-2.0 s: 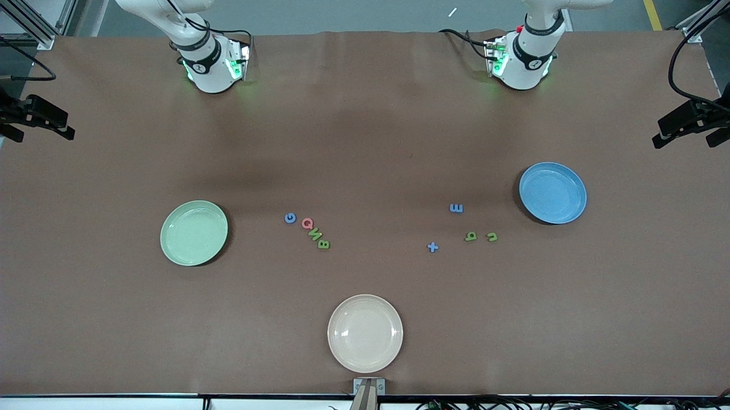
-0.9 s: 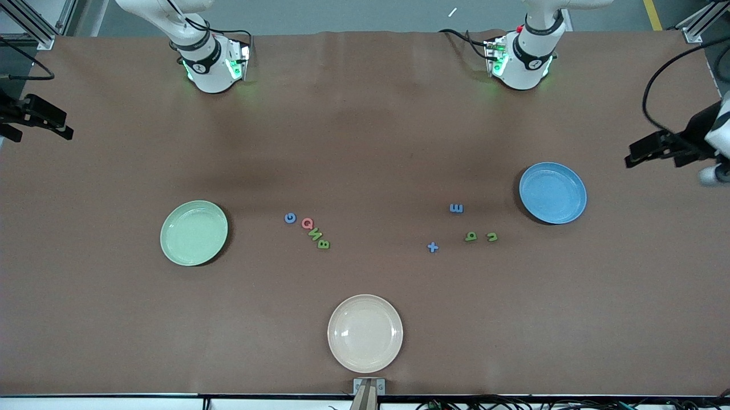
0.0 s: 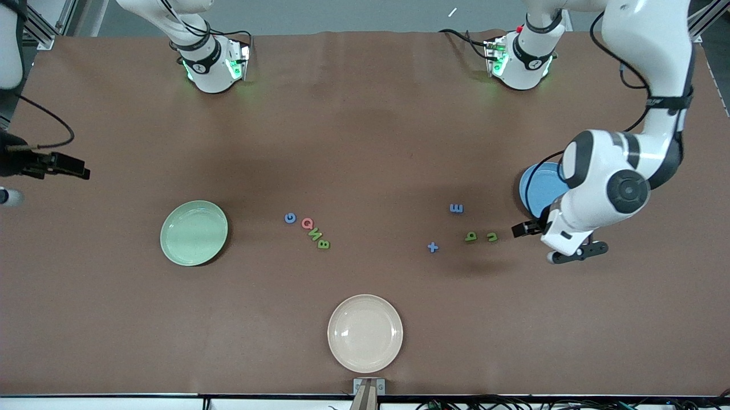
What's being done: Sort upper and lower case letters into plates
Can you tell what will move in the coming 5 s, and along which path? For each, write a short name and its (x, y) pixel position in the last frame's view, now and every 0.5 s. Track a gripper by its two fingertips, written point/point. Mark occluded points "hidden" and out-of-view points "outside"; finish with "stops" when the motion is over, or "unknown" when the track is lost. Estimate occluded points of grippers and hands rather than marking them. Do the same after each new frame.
robot's left gripper: (518, 234)/(549, 226) (491, 246)/(519, 237) (489, 244)/(512, 237) (485, 243)/(506, 236) (485, 241)/(502, 236) (488, 240)/(496, 237) (500, 235)/(509, 233) (546, 211)/(556, 209) (556, 202)/(564, 202) (553, 195)/(562, 194) (552, 192)/(560, 192)
robot's right gripper: (49, 174)/(89, 175) (60, 181)/(95, 191) (107, 191)/(134, 214) (149, 186)/(167, 213) (205, 173)/(218, 201) (215, 175)/(225, 204) (237, 182)/(246, 211) (252, 199)/(258, 228) (269, 207)/(273, 235) (284, 207)/(286, 234) (290, 207)/(292, 234)

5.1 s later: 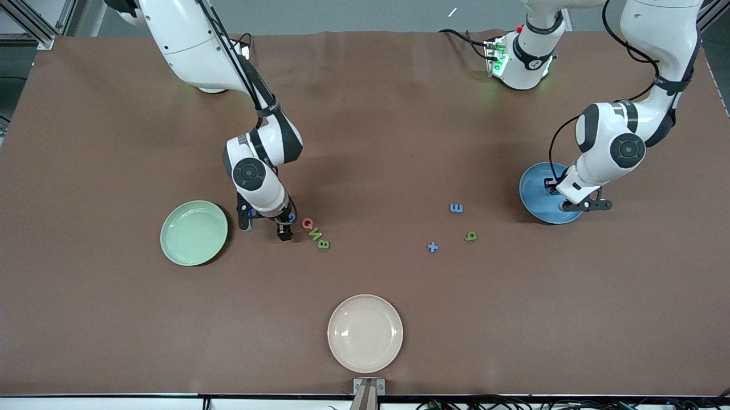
blue letter G: (290, 218) (289, 217) (288, 217) (252, 218) (205, 220) (204, 221) (212, 223) (216, 224) hidden hidden (216, 224)
robot's left gripper: (551, 192)/(560, 191) (548, 191)/(564, 191) (524, 205)/(555, 206) (476, 231)/(505, 225) (458, 236)/(485, 228) (459, 240)/(483, 233) (461, 243)/(481, 236) (463, 244)/(478, 239) (468, 245)/(478, 241) (500, 234)/(511, 231) (533, 205)/(545, 204)
robot's right gripper: (290, 207)/(292, 233) (293, 209)/(295, 229) (292, 212)/(294, 223) (256, 215)/(258, 226) (201, 215)/(204, 225) (206, 215)/(209, 225) (215, 217)/(218, 226) (209, 204)/(218, 230) (226, 209)/(229, 240) (267, 211)/(264, 241) (291, 218)/(285, 247)

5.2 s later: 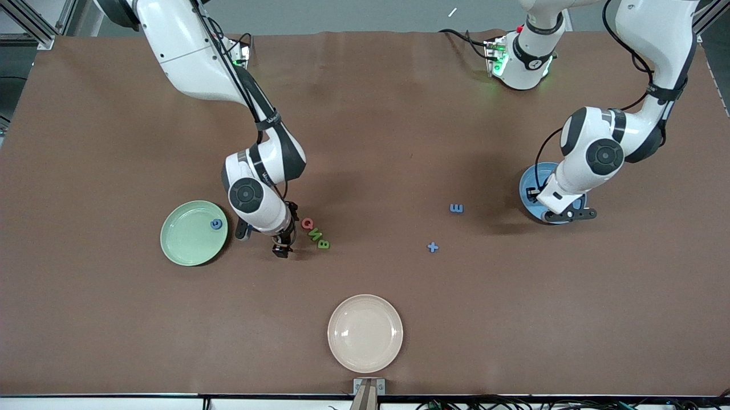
red letter Q: (307, 223) (307, 223) hidden (309, 224) (307, 224) (306, 224) (306, 224) (308, 226) (306, 226) (280, 229) (229, 226)
green letter N: (315, 233) (315, 234) (315, 236) (308, 238) (304, 243) stops
robot's left gripper: (535, 201)/(546, 200) (536, 194)/(547, 194) (535, 196)/(552, 196) (513, 204)/(546, 203) (468, 206)/(499, 203) (446, 206)/(475, 204) (445, 212)/(470, 209) (447, 212)/(465, 209) (449, 212)/(461, 211) (471, 222)/(484, 219) (526, 211)/(540, 211)
robot's right gripper: (298, 220)/(292, 249) (313, 207)/(308, 236) (316, 202)/(311, 230) (311, 204)/(306, 232) (306, 214)/(300, 242) (300, 222)/(293, 249) (307, 209)/(302, 236) (311, 210)/(306, 234) (310, 216)/(308, 228) (287, 220)/(286, 233) (228, 216)/(230, 229)

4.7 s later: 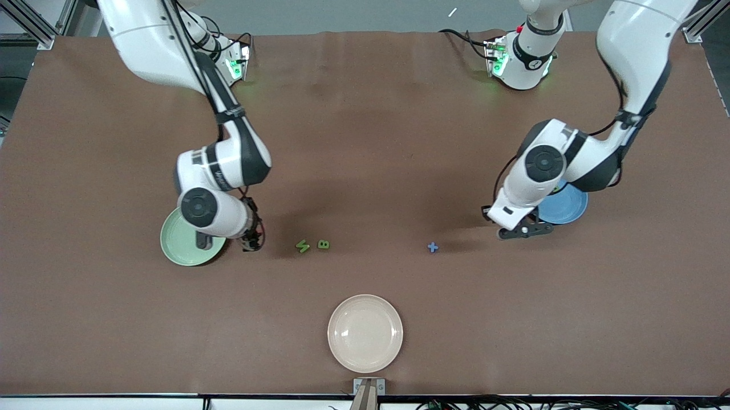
red letter Q: (258, 231) (209, 223) (198, 218) (201, 218) (202, 218) hidden hidden (202, 218) stops
robot's left gripper: (493, 221)/(506, 219) (548, 206)/(561, 207) (567, 195)/(579, 201) (565, 189)/(576, 196) (563, 190)/(574, 198) (552, 191)/(578, 207) (512, 202)/(544, 211) (469, 217)/(500, 219) (433, 230)/(463, 228) (425, 236)/(454, 234) (424, 244)/(448, 241)
robot's right gripper: (262, 221)/(262, 234) (211, 214)/(214, 227) (198, 212)/(201, 223) (197, 208)/(201, 225) (197, 204)/(203, 234) (245, 218)/(250, 249) (261, 224)/(276, 249) (275, 227)/(292, 251) (287, 232)/(303, 256) (295, 235)/(306, 254) (298, 236)/(306, 251)

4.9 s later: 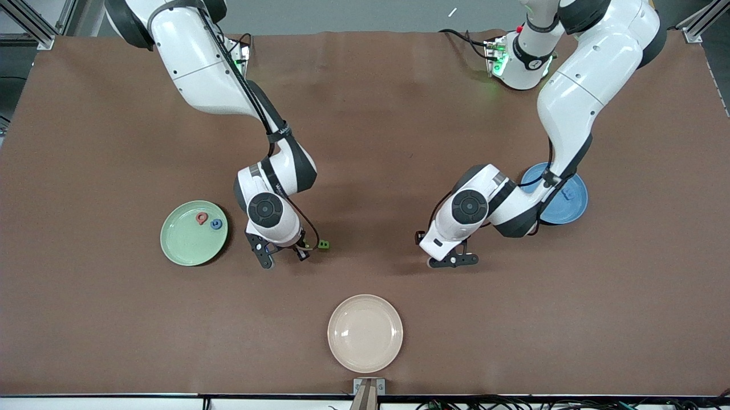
green letter N: (303, 246) (302, 246) (269, 244) (236, 242) (214, 238) (205, 237) (204, 237) (204, 237) hidden hidden hidden
robot's left gripper: (424, 243)/(448, 241) (424, 247)/(445, 245) (426, 249)/(441, 248) (429, 250)/(439, 249) (454, 254)/(464, 253) (515, 221)/(526, 221) (542, 195)/(553, 196) (537, 189)/(547, 191) (532, 188)/(542, 190) (533, 189)/(546, 192) (542, 203)/(572, 207)
robot's right gripper: (298, 236)/(306, 252) (301, 240)/(306, 249) (281, 244)/(285, 253) (234, 240)/(239, 249) (211, 229)/(217, 237) (202, 230)/(208, 238) (202, 232)/(208, 240) (198, 227)/(210, 244) (211, 223)/(225, 250) (272, 218)/(276, 249) (297, 229)/(293, 259)

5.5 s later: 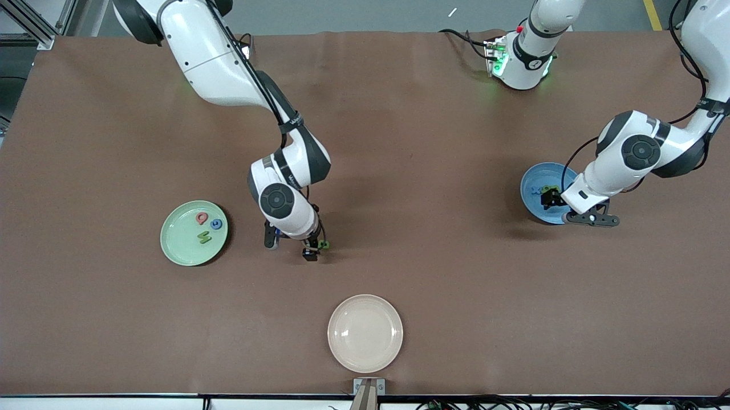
green letter B: (323, 244) (324, 244) (325, 244) hidden hidden (237, 239) (214, 235) (191, 231) stops
robot's left gripper: (547, 208)/(577, 211) (538, 211)/(568, 213) (522, 209)/(552, 209) (561, 195)/(595, 194) (627, 179)/(665, 174) (673, 140)/(714, 133) (689, 129)/outside (687, 136)/(728, 130) (662, 164)/(705, 160) (656, 170)/(701, 166) (664, 170)/(711, 165)
robot's right gripper: (321, 223)/(319, 253) (324, 225)/(324, 253) (326, 232)/(326, 257) (324, 244)/(324, 253) (283, 243)/(284, 252) (220, 227)/(223, 236) (192, 222)/(196, 229) (187, 224)/(190, 231) (188, 224)/(191, 231) (188, 221)/(195, 235) (174, 207)/(191, 233)

